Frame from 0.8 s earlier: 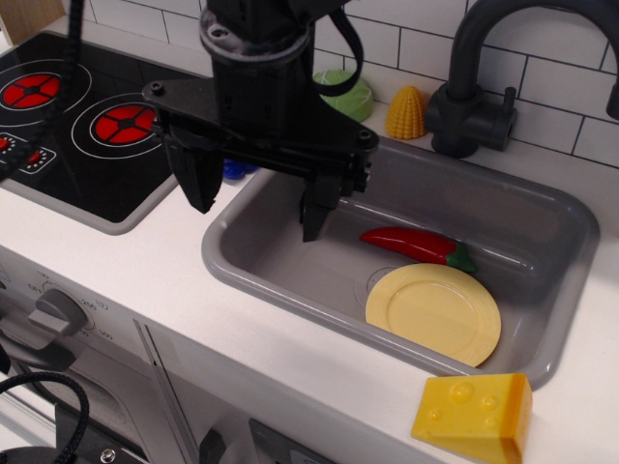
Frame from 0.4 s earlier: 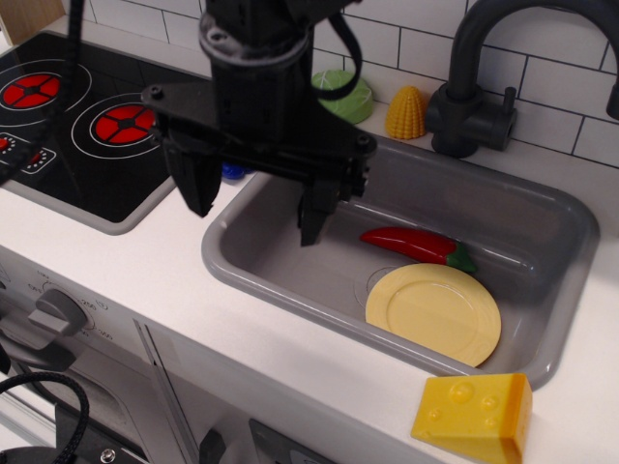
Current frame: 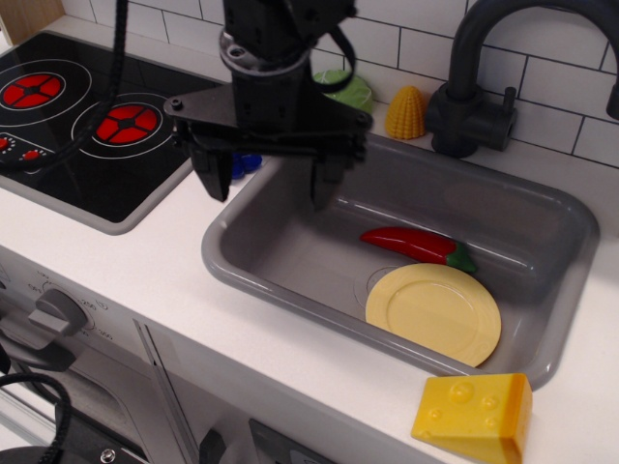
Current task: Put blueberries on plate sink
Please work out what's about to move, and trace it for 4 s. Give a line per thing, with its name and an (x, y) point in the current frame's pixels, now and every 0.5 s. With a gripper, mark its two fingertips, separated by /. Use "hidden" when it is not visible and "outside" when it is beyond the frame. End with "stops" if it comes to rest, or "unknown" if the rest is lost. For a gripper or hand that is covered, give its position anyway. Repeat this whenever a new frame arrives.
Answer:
blue toy blueberries: (231, 153) (231, 153) (231, 153) (231, 153) (230, 153) (229, 152) (257, 153) (346, 223) (423, 303)
black robot gripper: (221, 200)/(319, 209) (216, 153)/(301, 153) (206, 155)/(286, 149) (196, 157)/(271, 145) (192, 160)/(261, 145) (196, 161)/(260, 147) (220, 162)/(289, 148) (312, 230)/(381, 216) (385, 299)/(459, 289)

